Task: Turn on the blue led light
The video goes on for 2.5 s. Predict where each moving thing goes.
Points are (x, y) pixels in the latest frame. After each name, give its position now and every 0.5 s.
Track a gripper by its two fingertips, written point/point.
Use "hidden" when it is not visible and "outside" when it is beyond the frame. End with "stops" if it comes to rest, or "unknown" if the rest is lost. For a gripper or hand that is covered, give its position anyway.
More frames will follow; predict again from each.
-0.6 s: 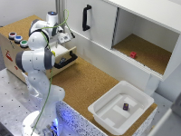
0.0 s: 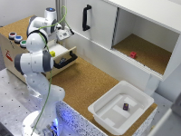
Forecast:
gripper: (55, 41)/(47, 44) (46, 34)/(36, 37) (29, 28)/(19, 32) (22, 25)/(12, 28) (21, 27)/(14, 29) (19, 29)/(18, 29)

